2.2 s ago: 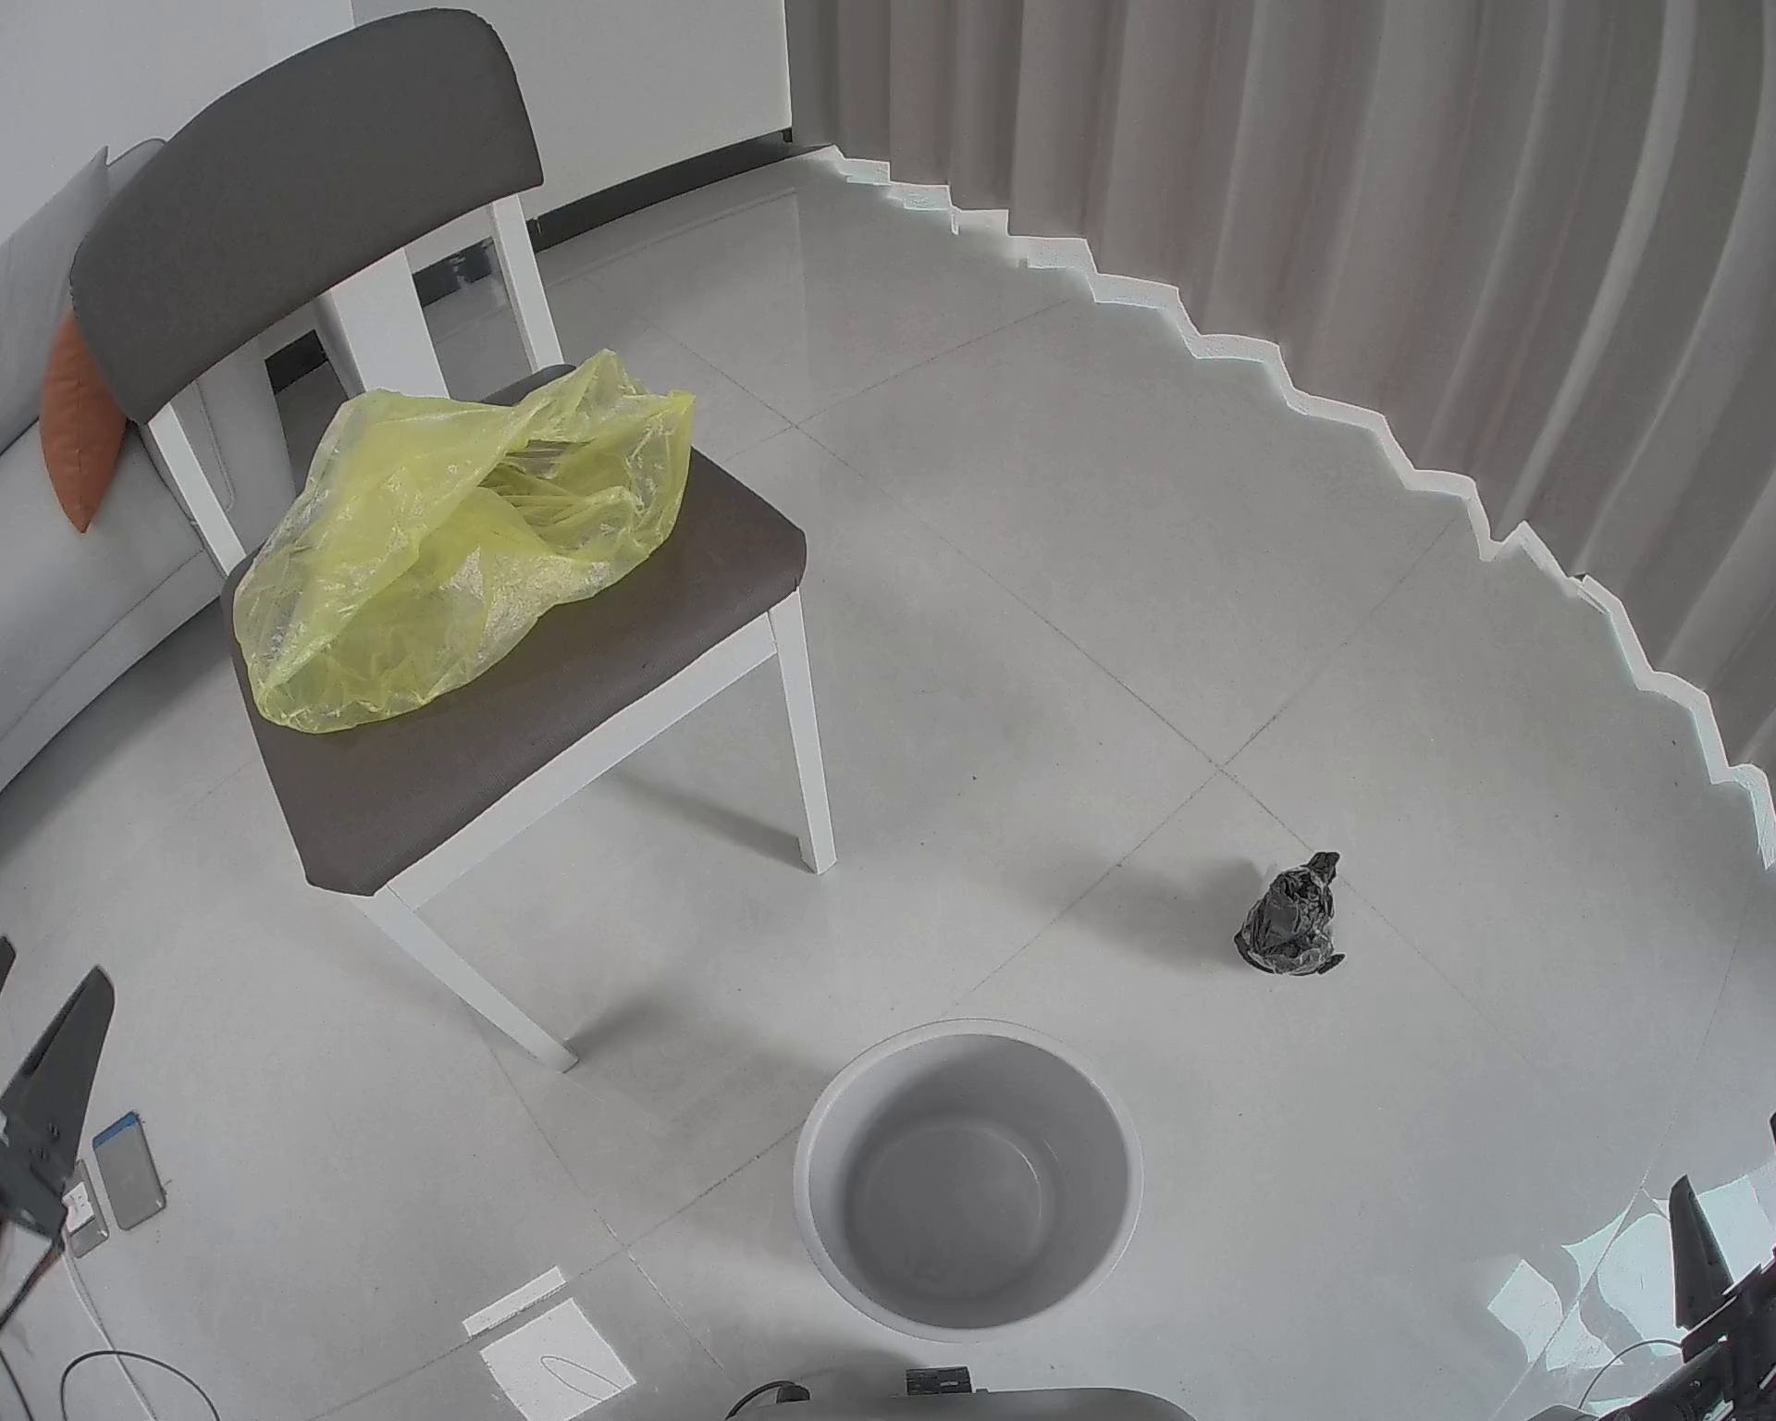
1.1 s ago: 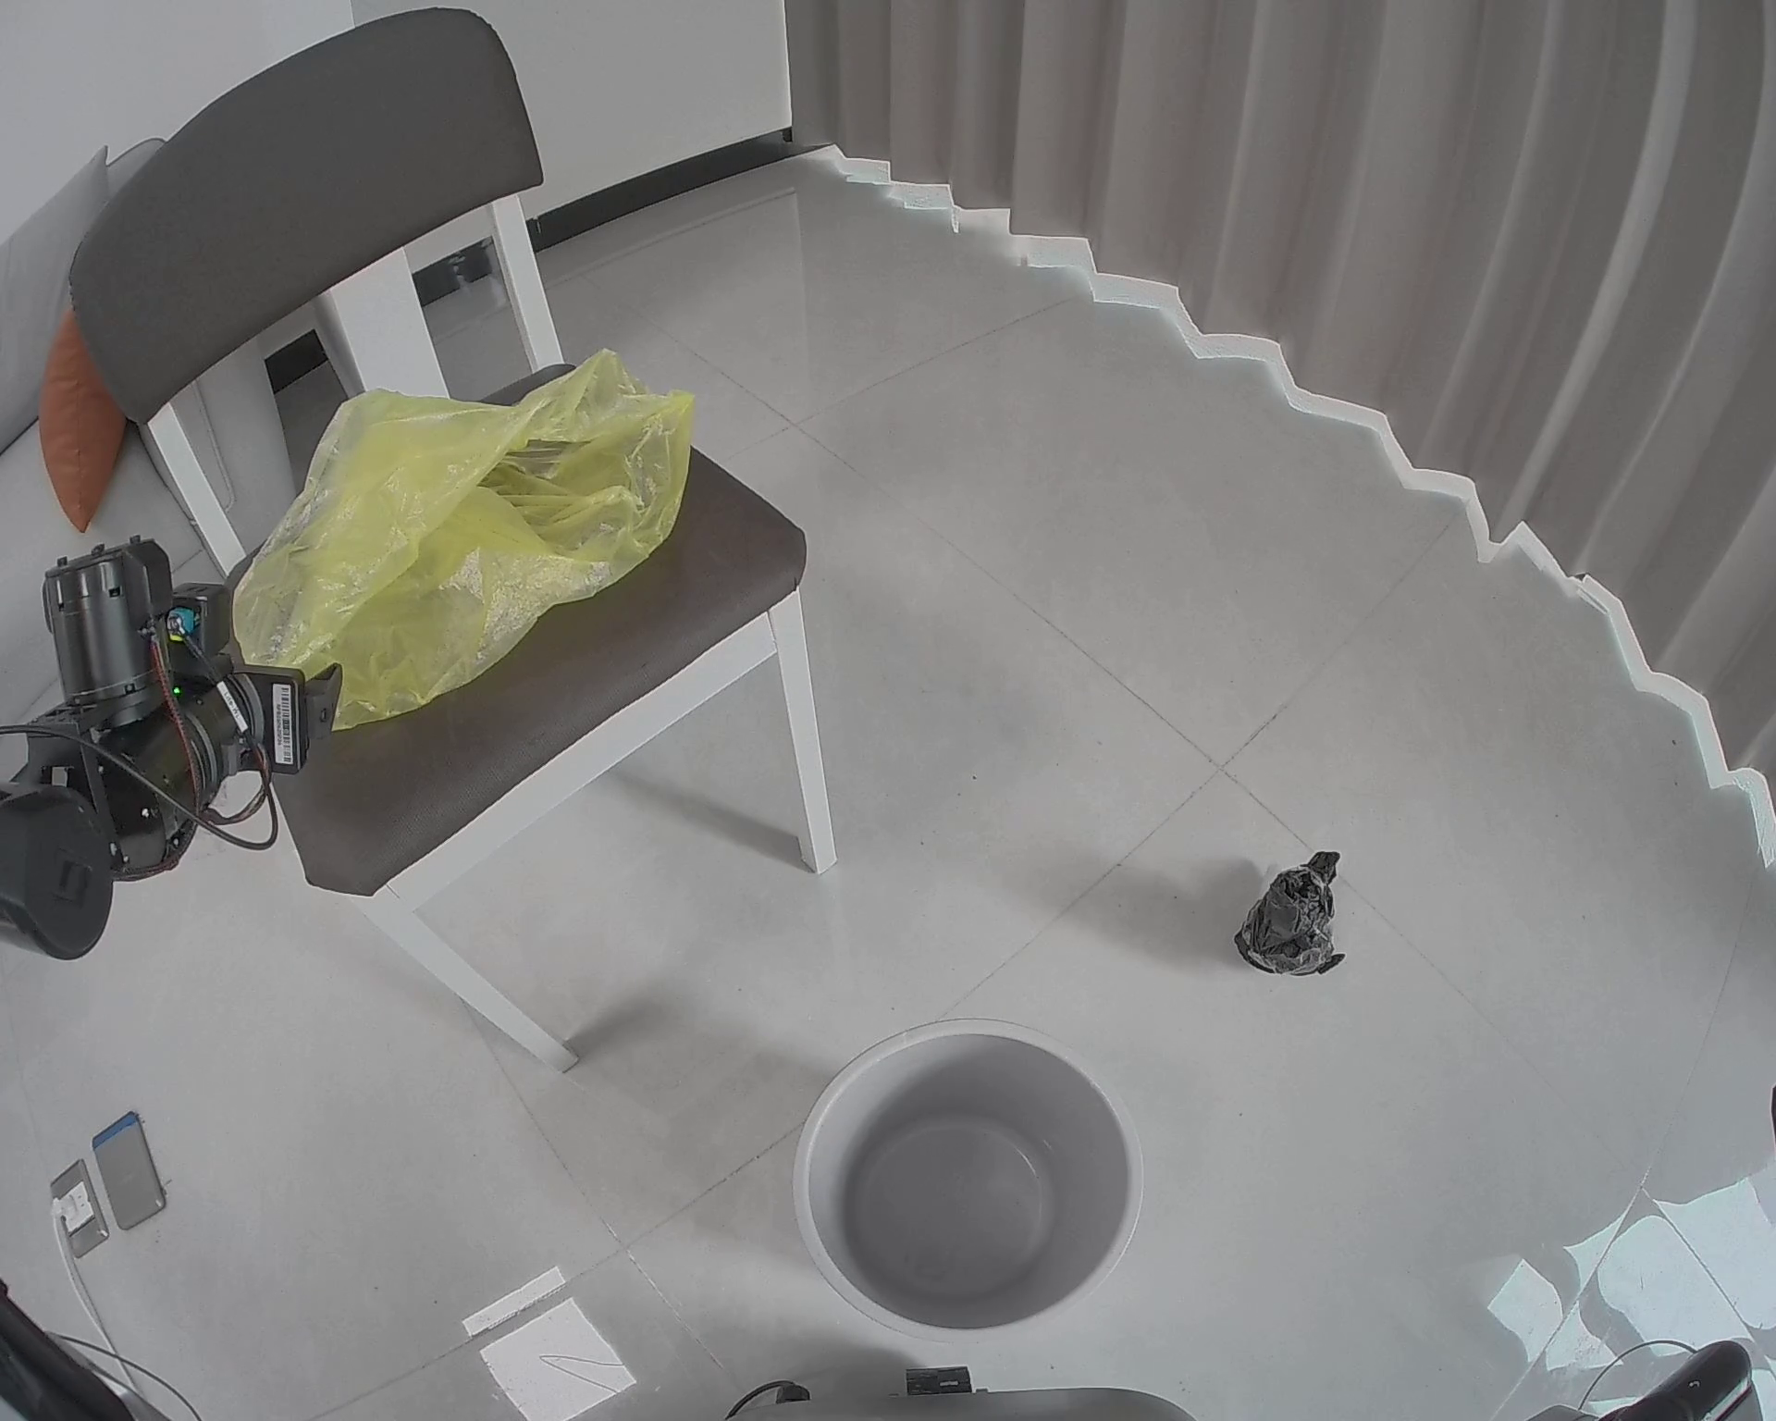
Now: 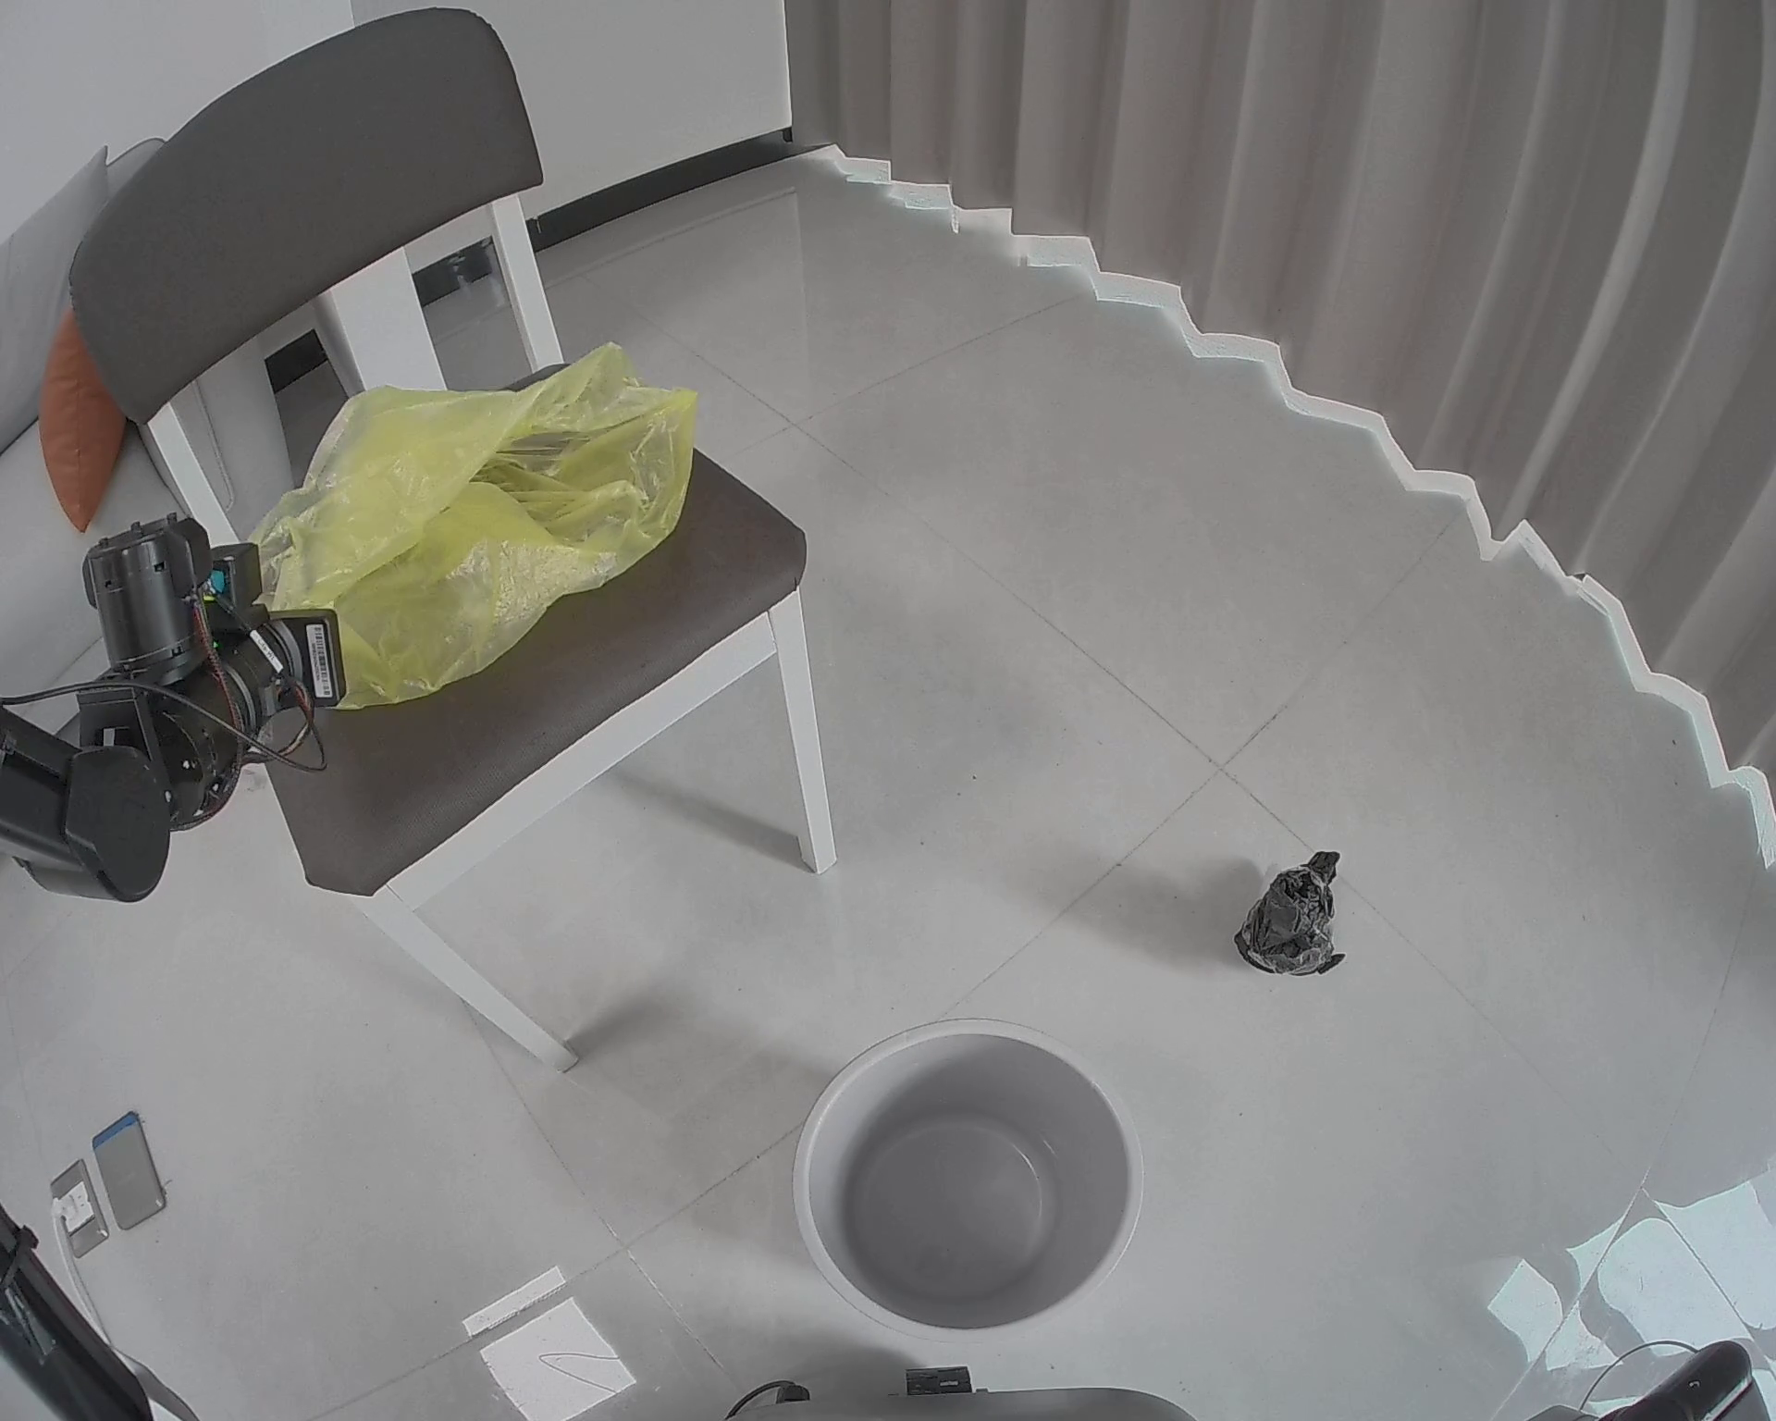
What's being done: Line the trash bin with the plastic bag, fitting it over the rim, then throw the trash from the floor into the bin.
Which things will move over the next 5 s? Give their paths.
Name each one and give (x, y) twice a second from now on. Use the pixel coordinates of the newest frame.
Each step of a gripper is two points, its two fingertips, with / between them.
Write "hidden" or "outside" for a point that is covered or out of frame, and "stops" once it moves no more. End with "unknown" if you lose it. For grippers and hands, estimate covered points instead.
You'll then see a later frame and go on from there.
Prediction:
yellow plastic bag: (472, 527) (589, 613) (707, 698) (786, 748) (809, 745) (835, 714) (868, 674) (897, 722) (920, 825) (930, 996) (958, 1096)
robot's left gripper: (310, 618)/(316, 618) (464, 529)/(471, 530) (484, 645)/(491, 653) (409, 537)/(414, 551) (423, 386)/(428, 398) (459, 215)/(464, 223) (508, 209)/(514, 216) (549, 184)/(557, 191) (575, 446)/(586, 452) (536, 867)/(544, 876) (623, 990)/(632, 998)
robot's right gripper: outside outside (1755, 553)/outside (1584, 555)/(1649, 541) (1474, 642)/(1541, 620) (1414, 859)/(1480, 780) (1306, 825)/(1391, 753) (1315, 800)/(1320, 797) (1345, 824)/(1351, 821) (1360, 906)/(1366, 903) (1316, 998)/(1322, 995)

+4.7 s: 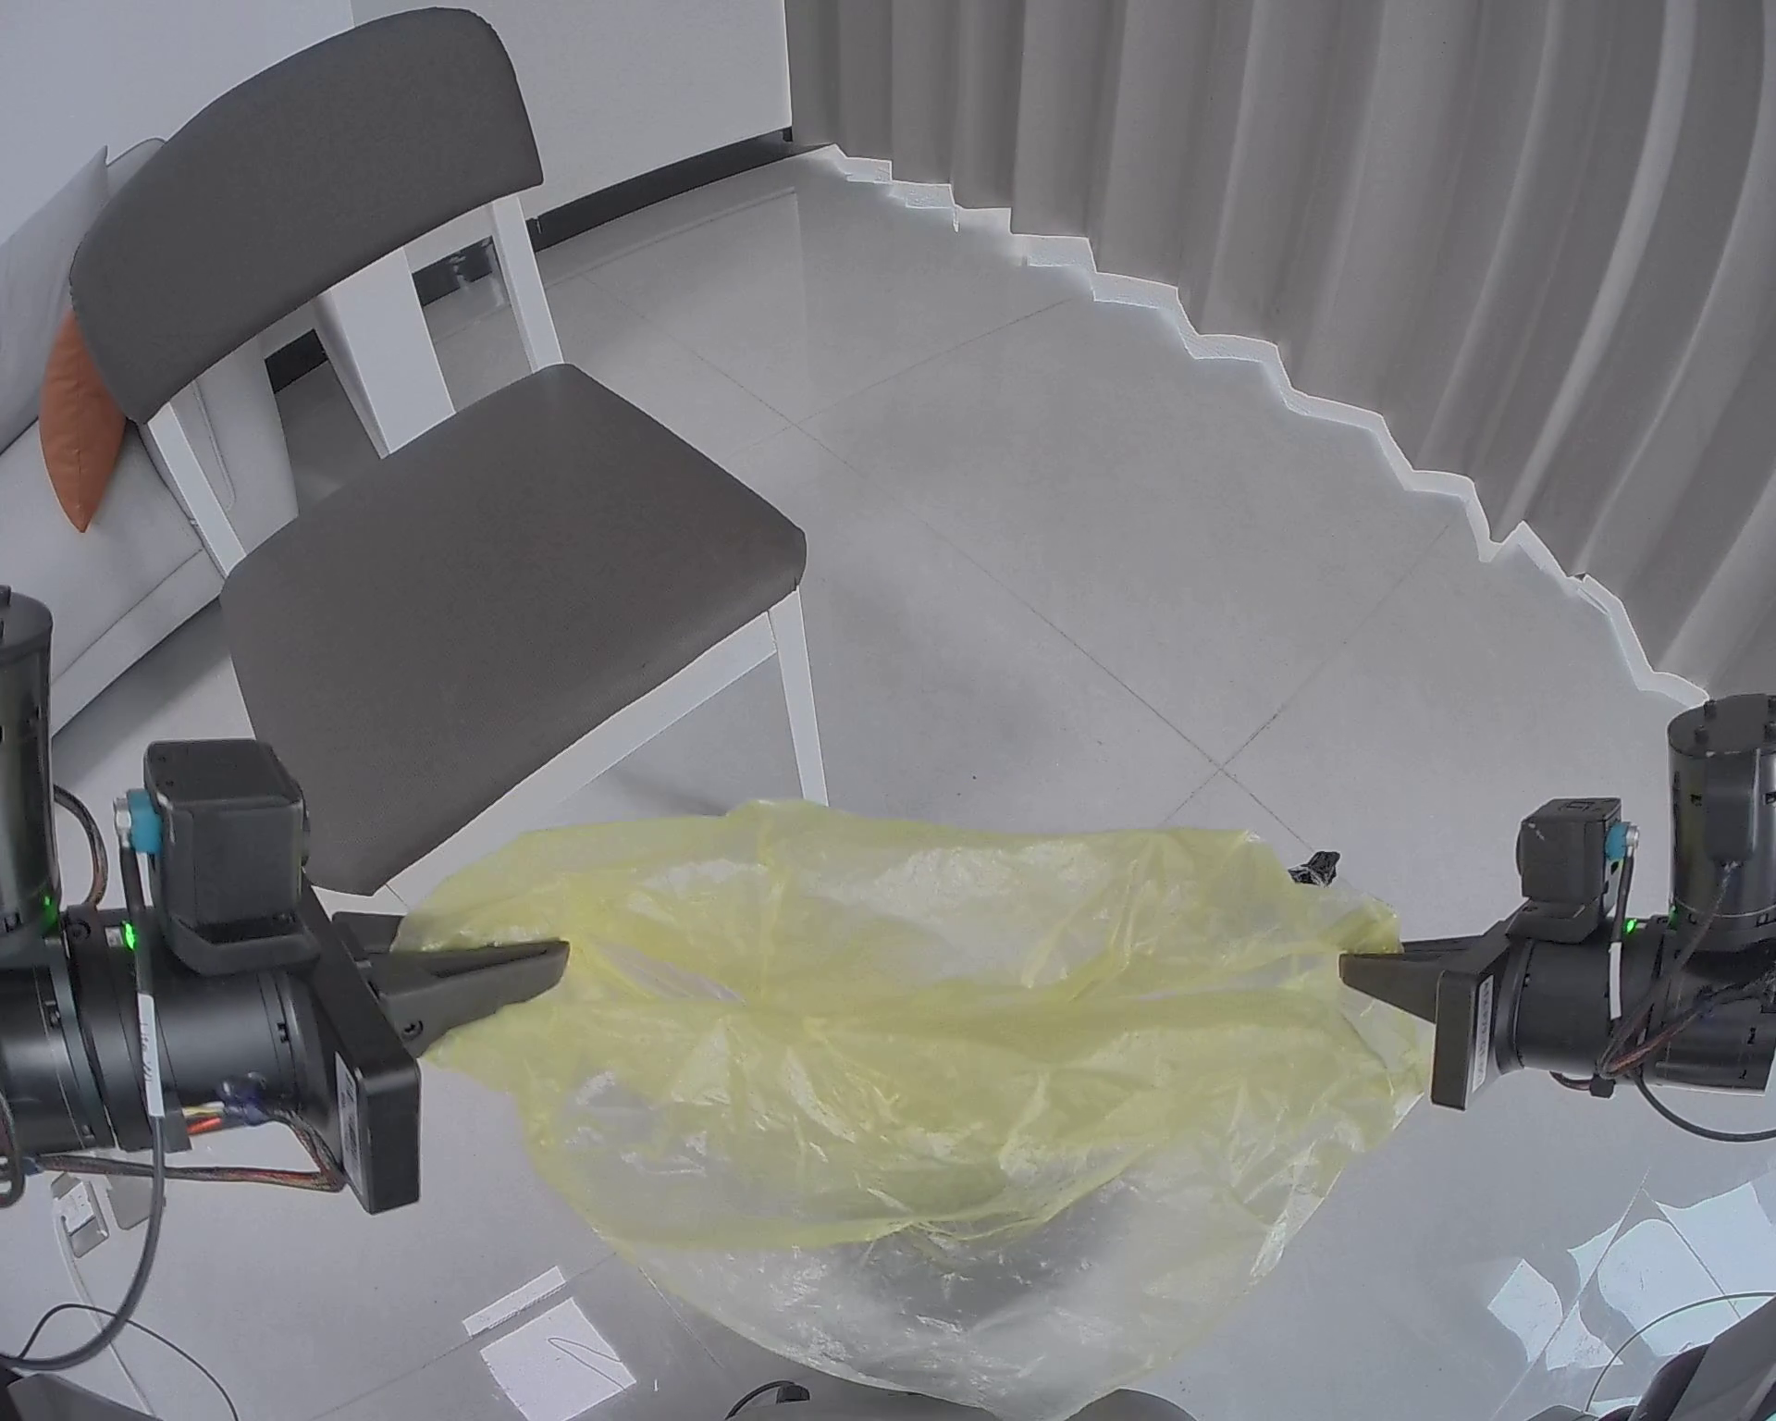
yellow plastic bag: (930, 1082) (977, 1105) (1021, 1166) (1032, 1166) (1032, 1143) (993, 1146) (993, 1171) (993, 1196) (992, 1188) stops
robot's left gripper: (554, 959)/(562, 969) (679, 1033)/(688, 1041) (780, 1119)/(788, 1125) (820, 1138)/(827, 1143) (836, 1129)/(842, 1133) (797, 1156)/(803, 1160) (799, 1197)/(805, 1200) (800, 1208)/(806, 1211) (810, 1196)/(816, 1199) (810, 1187)/(816, 1191) (760, 1146)/(880, 1217)
robot's right gripper: (1347, 960)/(1353, 957) (1285, 1005)/(1291, 1002) (1243, 1091)/(1249, 1087) (1241, 1082)/(1247, 1079) (1220, 1074)/(1225, 1071) (1168, 1066)/(1174, 1064) (1171, 1106)/(1177, 1103) (1167, 1134)/(1185, 1121) (1172, 1134)/(1272, 1060) (1047, 1053)/(1148, 969) (1005, 1071)/(1097, 978)

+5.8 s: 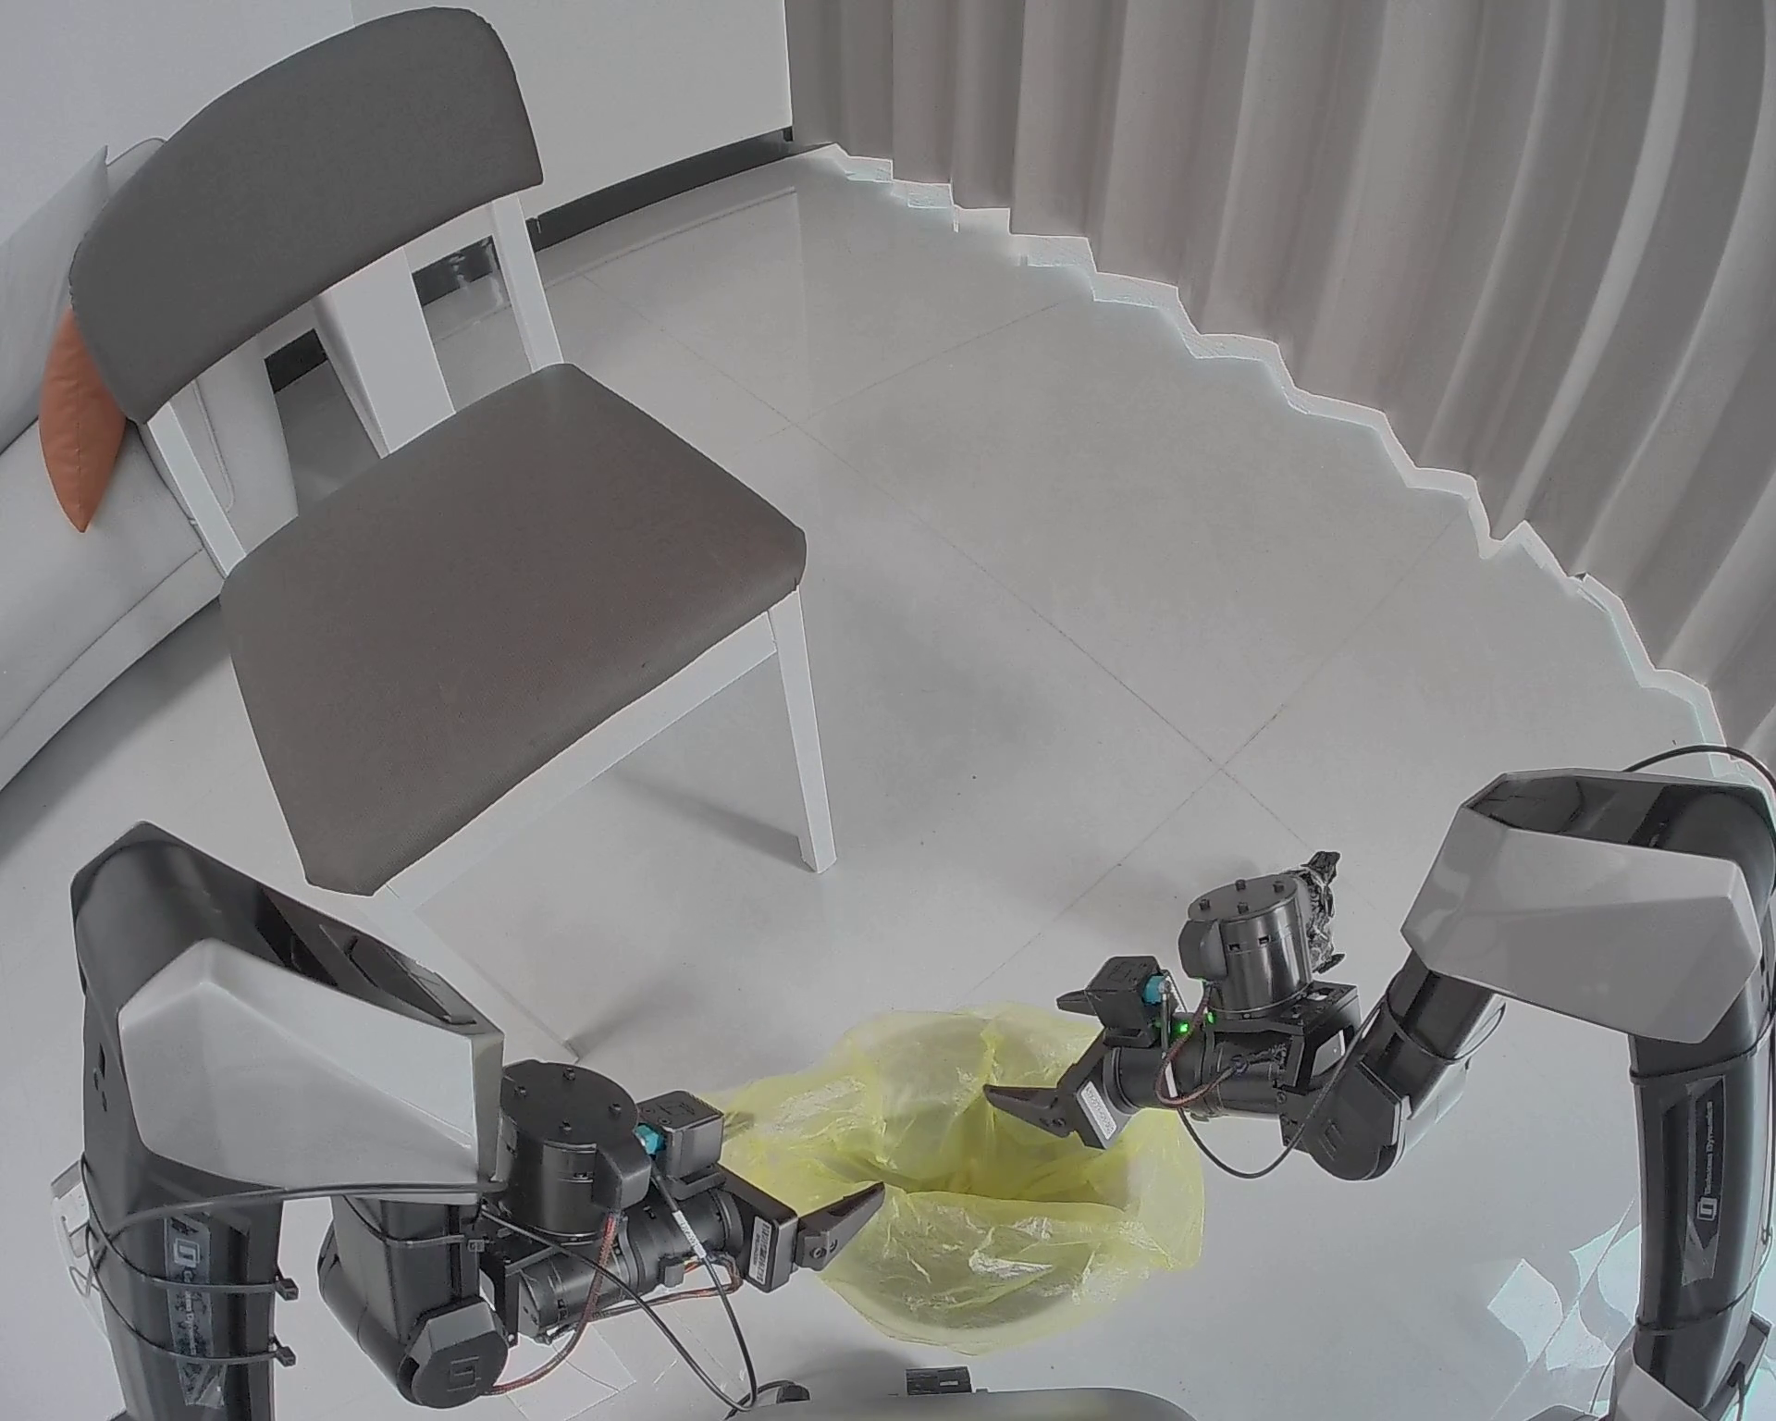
yellow plastic bag: (977, 1171) (971, 1166) (964, 1144) (960, 1124) (960, 1138) (960, 1152) (960, 1163) (960, 1163) (957, 1172) (955, 1186) (963, 1191)
robot's left gripper: (754, 1128)/(877, 1200) (747, 1120)/(870, 1191) (731, 1082)/(855, 1145) (722, 1047)/(848, 1107) (697, 1028)/(821, 1082) (689, 1066)/(808, 1117) (682, 1091)/(799, 1141) (693, 1095)/(809, 1140) (740, 1159)/(748, 1162) (726, 1252)/(732, 1256) (771, 1249)/(776, 1253)
robot's right gripper: (990, 1086)/(1061, 1005) (1023, 1022)/(1027, 1017) (1010, 943)/(1014, 939) (1017, 919)/(1021, 914) (1014, 919)/(1018, 915) (1022, 1000)/(1025, 996) (1003, 986)/(1092, 915) (1139, 898)/(1233, 848) (1210, 888)/(1303, 840) (1209, 916)/(1302, 859) (1198, 946)/(1291, 885)

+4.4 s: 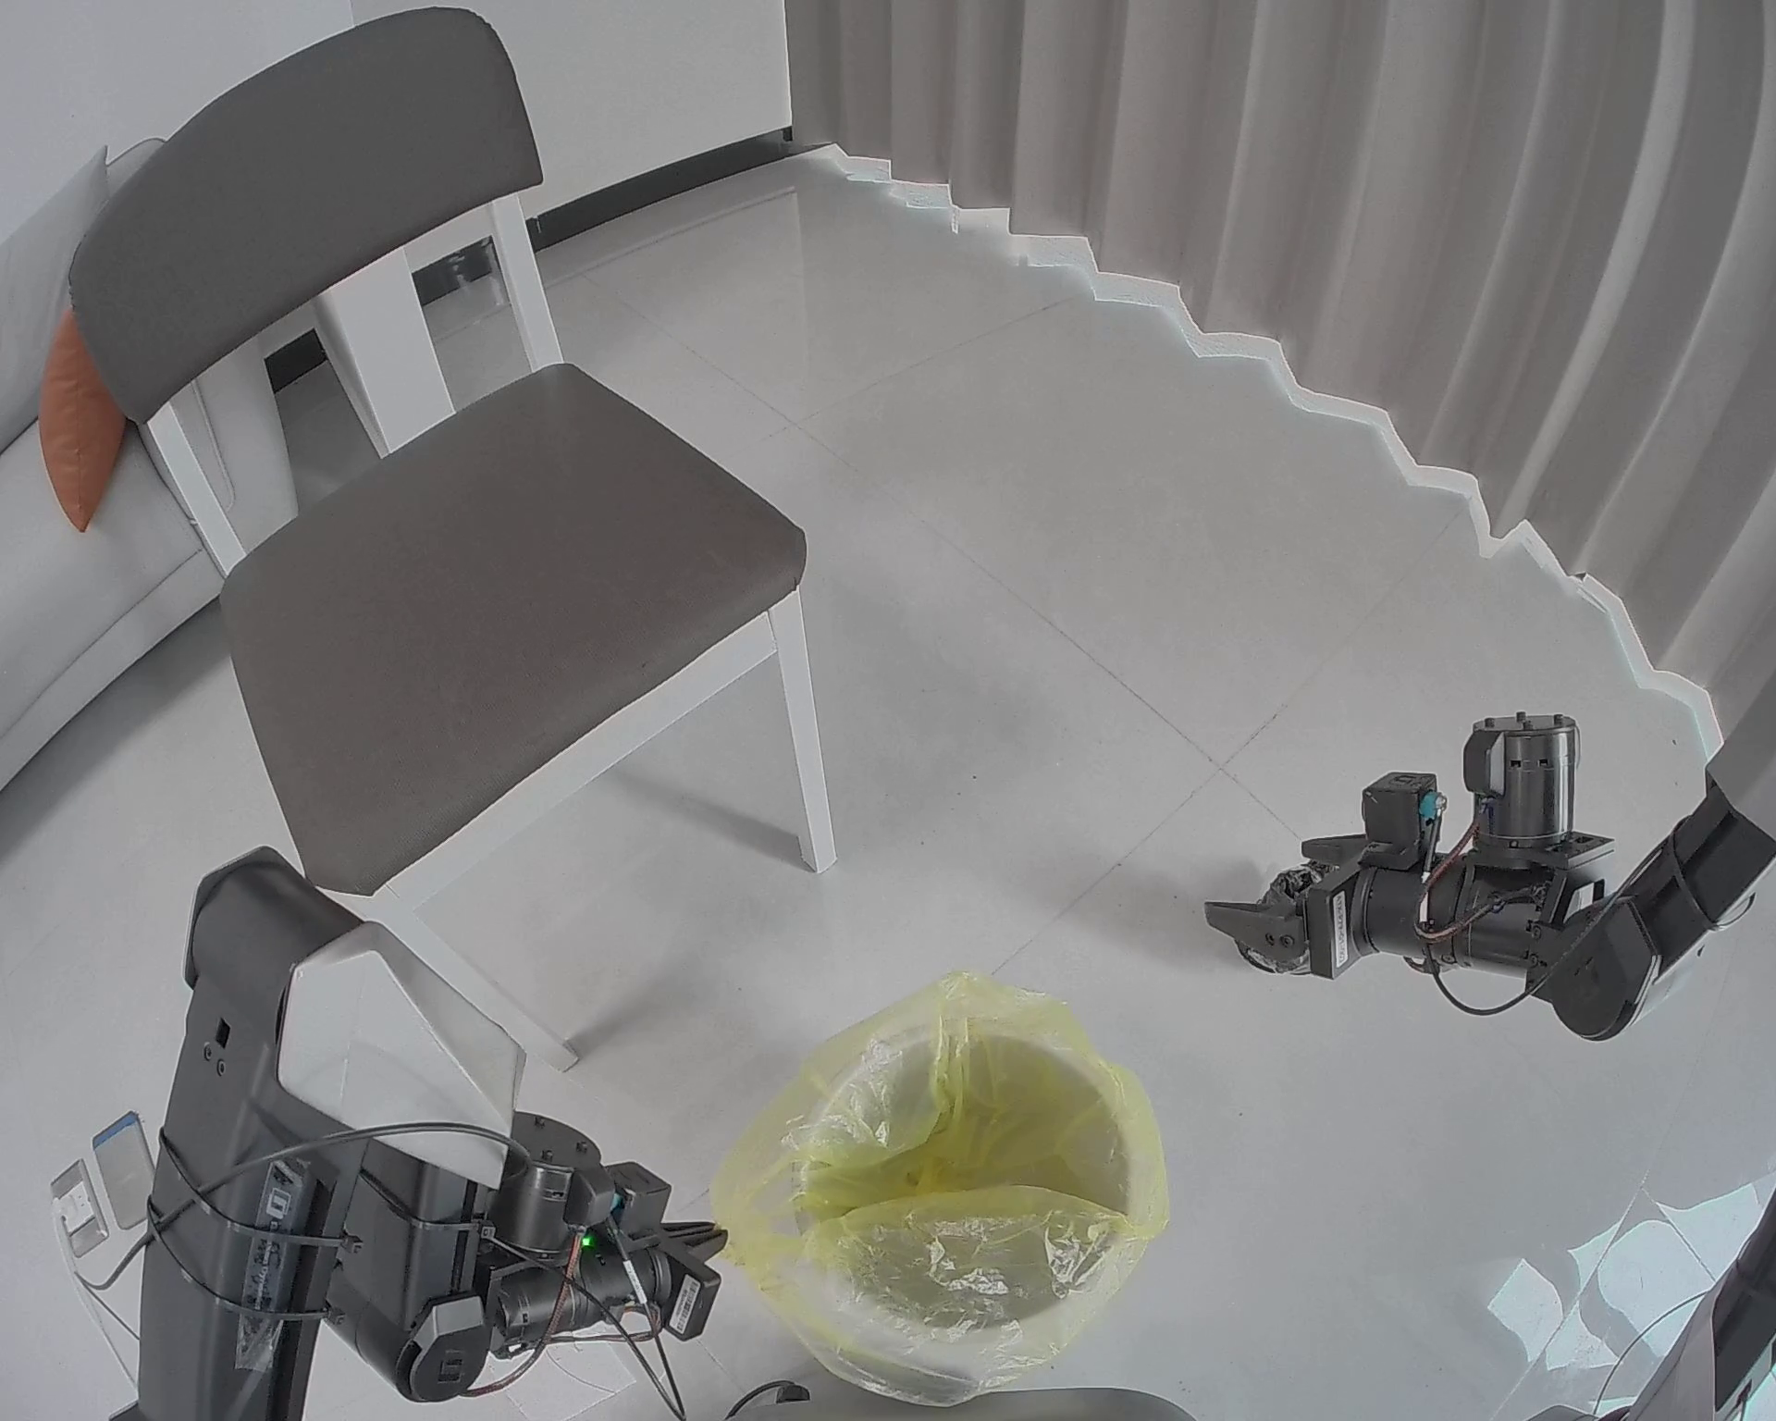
yellow plastic bag: (952, 1185) (963, 1189) (963, 1196) (963, 1196) (963, 1196) (963, 1196) (963, 1196) (963, 1191) (980, 1188) stops
robot's left gripper: (719, 1237)/(725, 1241) (773, 1246)/(778, 1250) (683, 1229)/(788, 1305) (639, 1208)/(755, 1280) (634, 1157)/(754, 1225) (627, 1130)/(751, 1195) (622, 1128)/(746, 1190) (614, 1126)/(739, 1188) (615, 1124)/(740, 1185) (622, 1122)/(748, 1180) (639, 1124)/(765, 1184)
robot's right gripper: (1211, 905)/(1304, 851) (1199, 945)/(1292, 885) (1178, 978)/(1266, 912) (1117, 1085)/(1191, 987) (1084, 1221)/(1140, 1103) (1035, 1263)/(1088, 1148) (1034, 1287)/(1066, 1211) (1106, 1257)/(1109, 1252) (1154, 1232)/(1156, 1226) (1171, 1309)/(1173, 1303) (1178, 1305)/(1180, 1299)

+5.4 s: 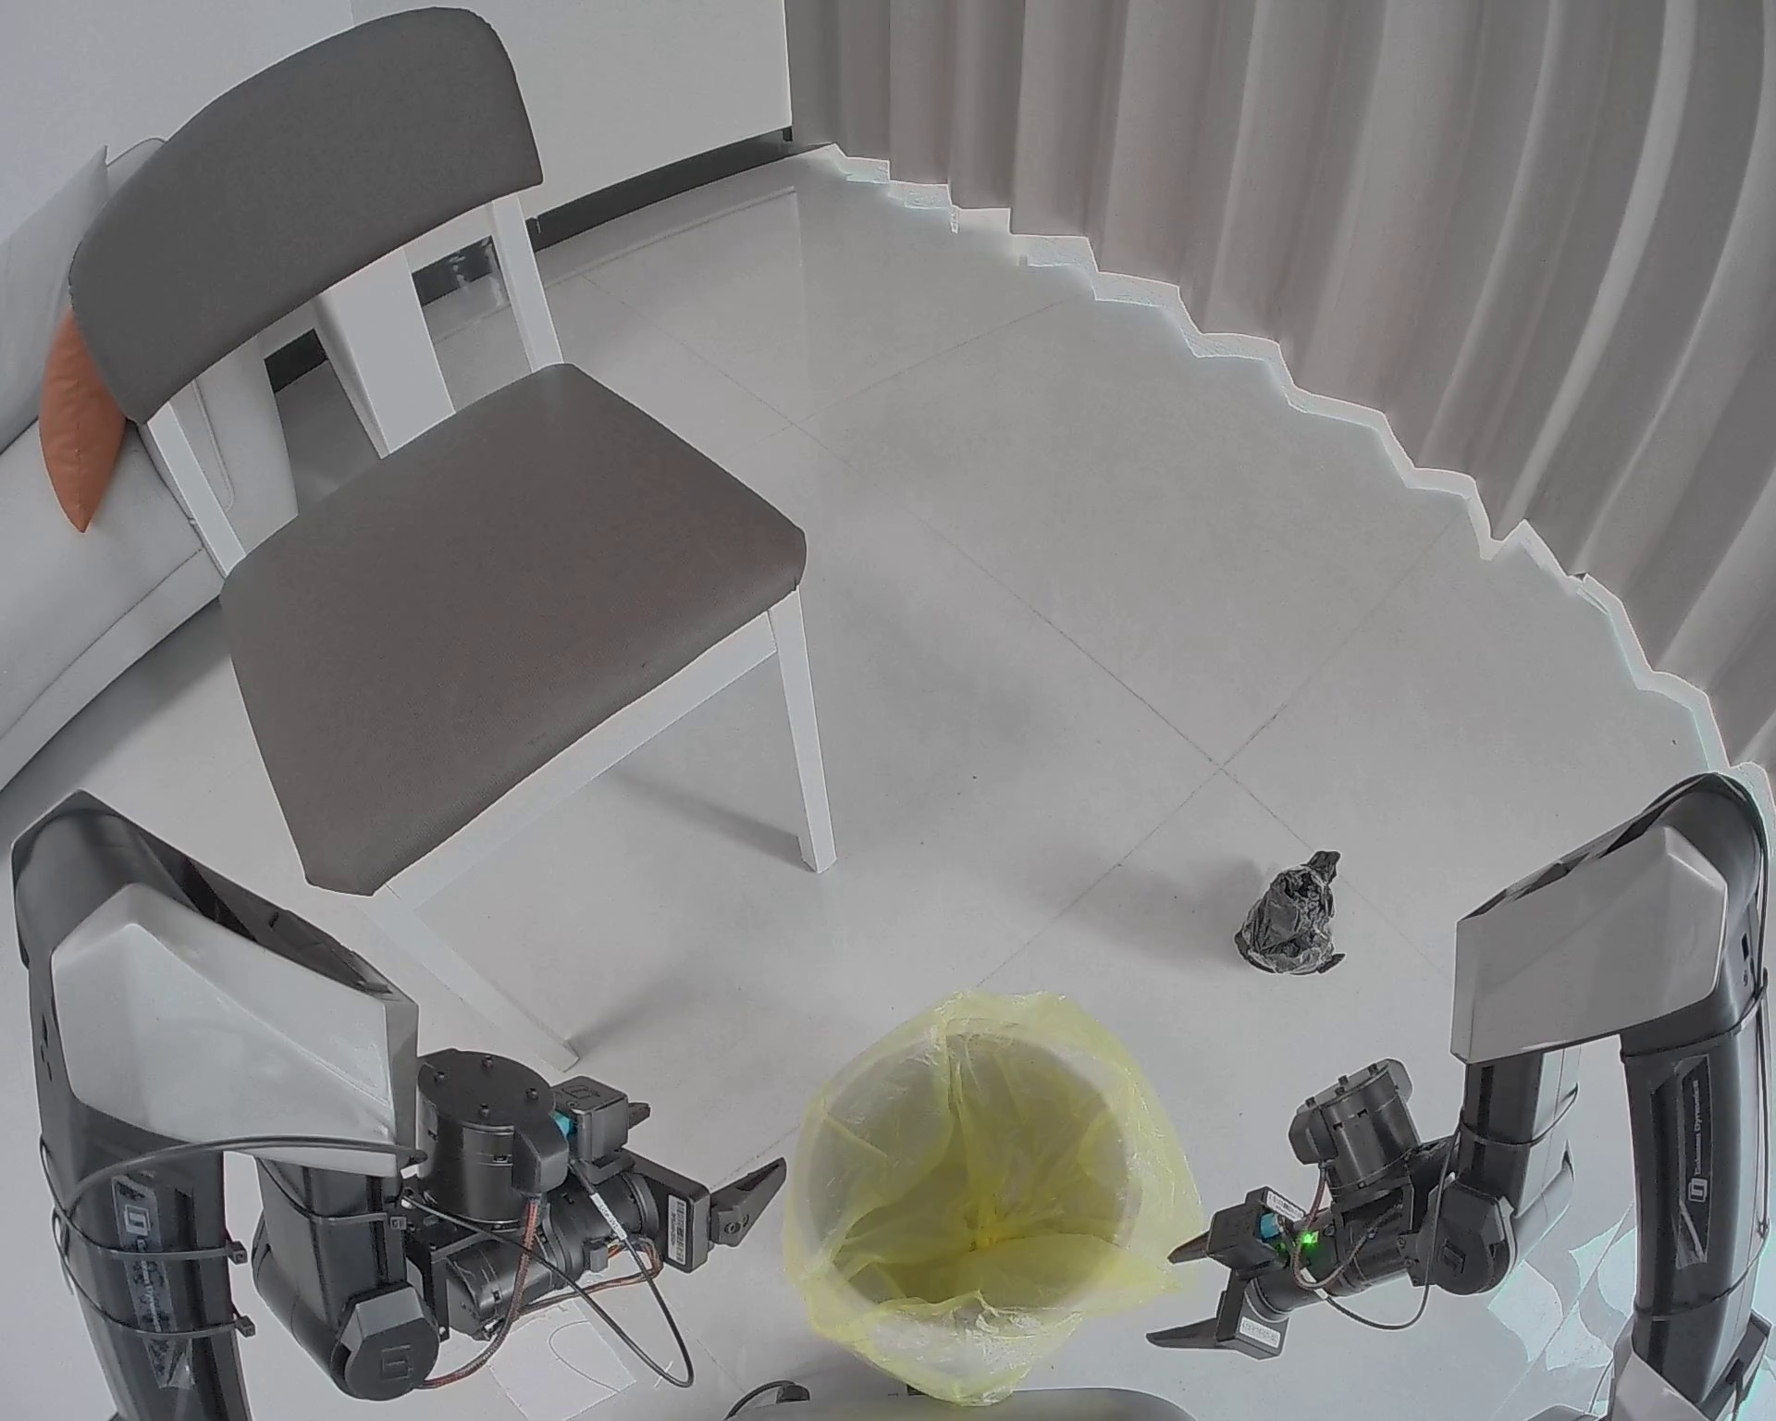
robot's left gripper: (651, 1119)/(780, 1176) (731, 1138)/(866, 1213) (899, 1219)/(1027, 1312) (918, 1276)/(1036, 1360) (959, 1336)/outside (955, 1212)/(1077, 1287) (915, 1212)/(1022, 1296) (958, 1267)/(1056, 1358) (911, 1168)/(1032, 1251) (772, 1031)/(912, 1104) (491, 868)/(635, 908)
robot's right gripper: (1155, 1335)/(1175, 1265) (1224, 1309)/(1269, 1183) (1343, 1061)/(1415, 994) (1372, 988)/(1445, 927) (1379, 989)/(1451, 931) (1381, 972)/(1454, 916) (1384, 960)/(1456, 907) (1390, 932)/(1462, 883) (1377, 888)/(1448, 847) (1372, 862)/(1451, 834) (1326, 901)/(1412, 876)

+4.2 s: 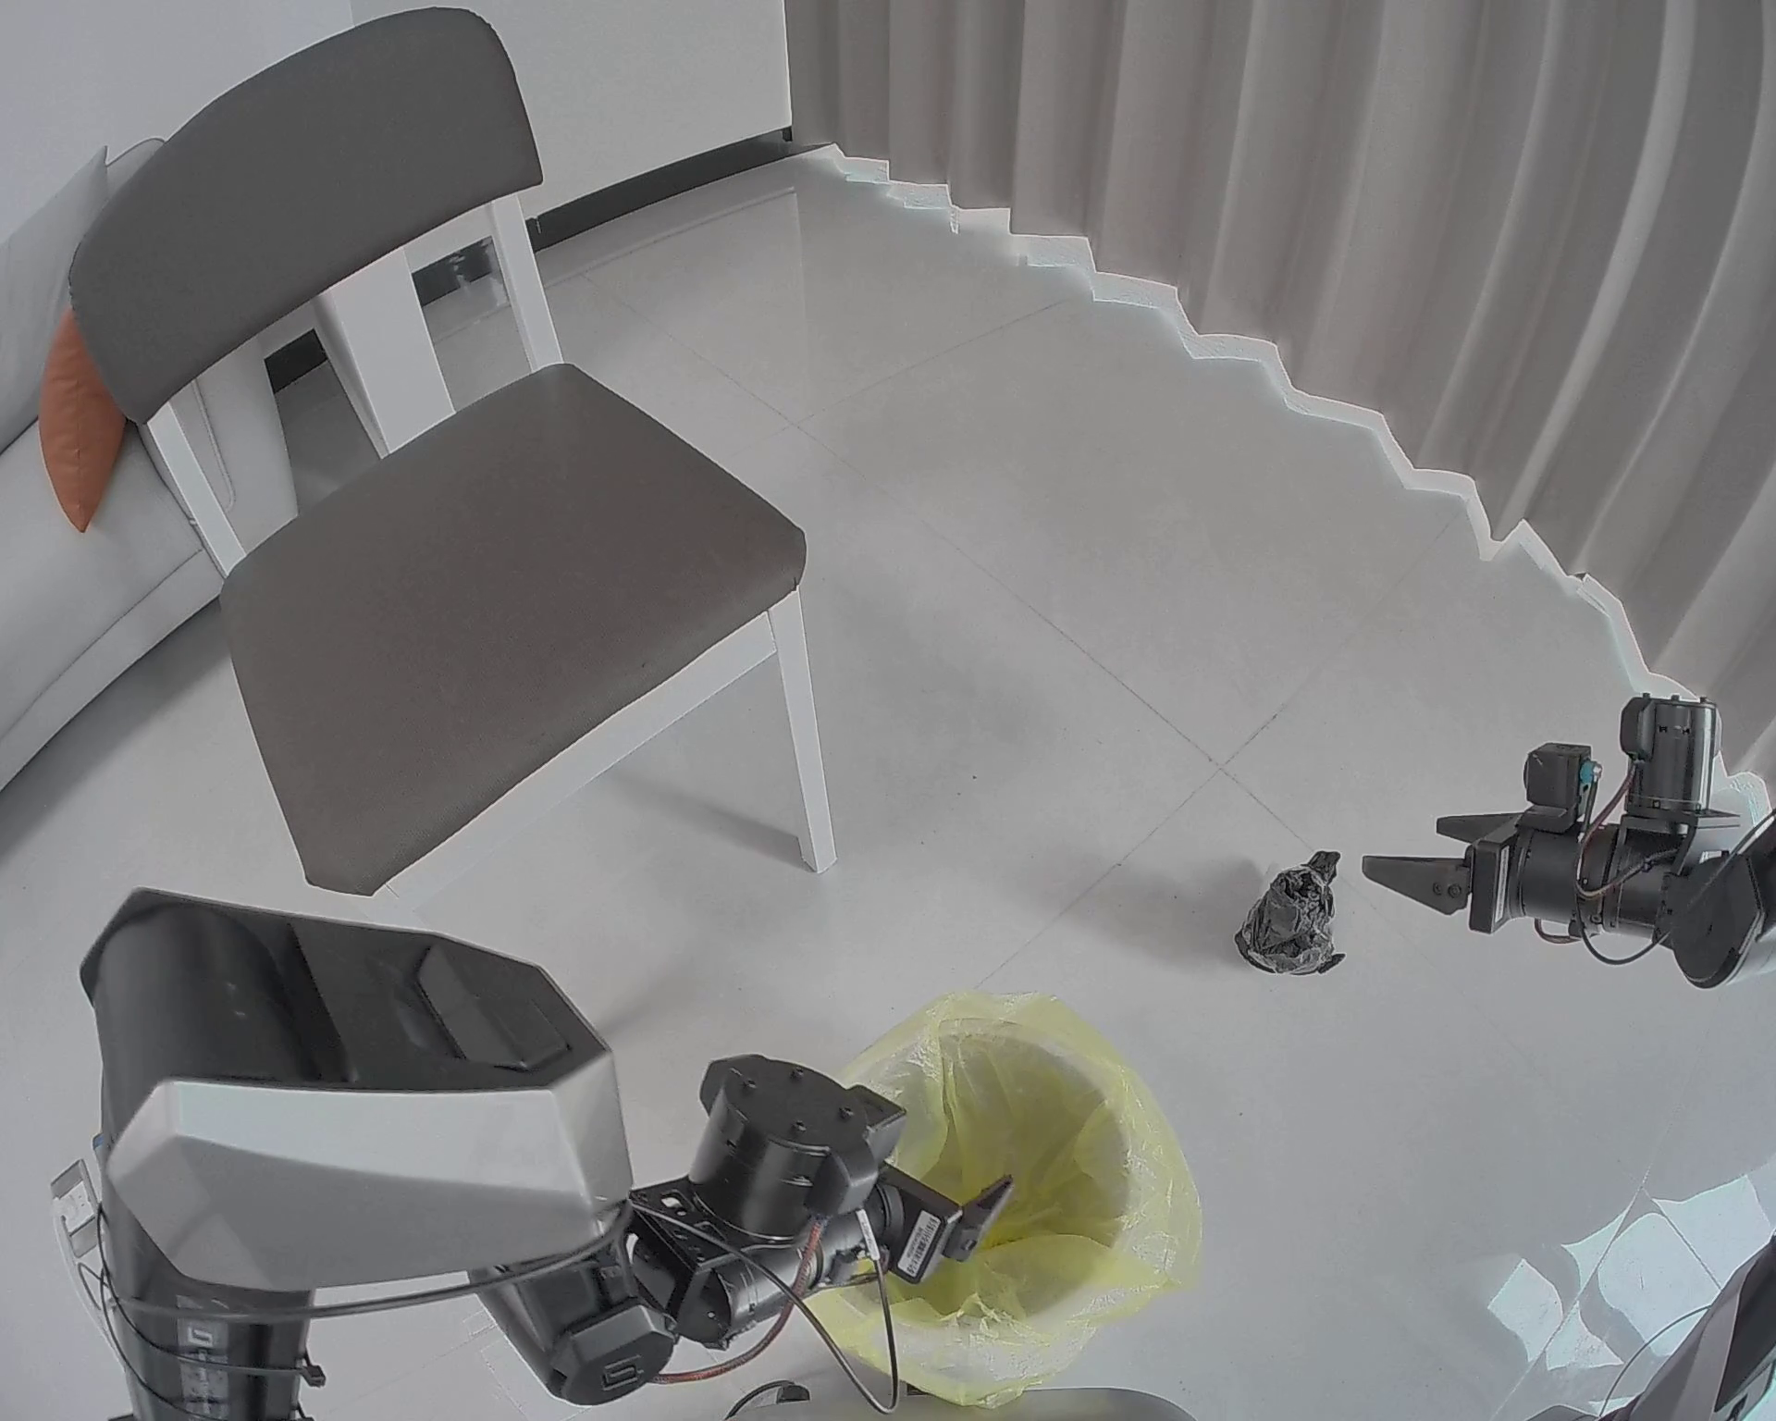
crumpled black trash: (1290, 919) (1290, 919) (1290, 919) (1290, 919) (1290, 919) (1300, 895) (1310, 871) (1198, 988) (1085, 1104) (1042, 1156) (1018, 1193)
robot's left gripper: (876, 1115)/(1005, 1193) (663, 959)/(807, 1023) (441, 863)/(584, 898) (420, 861)/(563, 895) (428, 858)/(573, 893) (470, 878)/(617, 922) (505, 928)/(650, 981) (622, 981)/(763, 1061) (639, 1023)/(777, 1118) (608, 956)/(758, 1048) (590, 915)/(746, 1008)
robot's right gripper: (1372, 861)/(1443, 828) (1357, 875)/(1438, 847) (1293, 908)/(1379, 882) (1260, 890)/(1344, 868) (1290, 899)/(1307, 894) (1324, 909)/(1329, 908) (1338, 834)/(1343, 832) (1227, 1041)/(1232, 1034) (1115, 1095)/(1121, 1089) (1070, 1150)/(1075, 1145) (1027, 1176)/(1031, 1171)

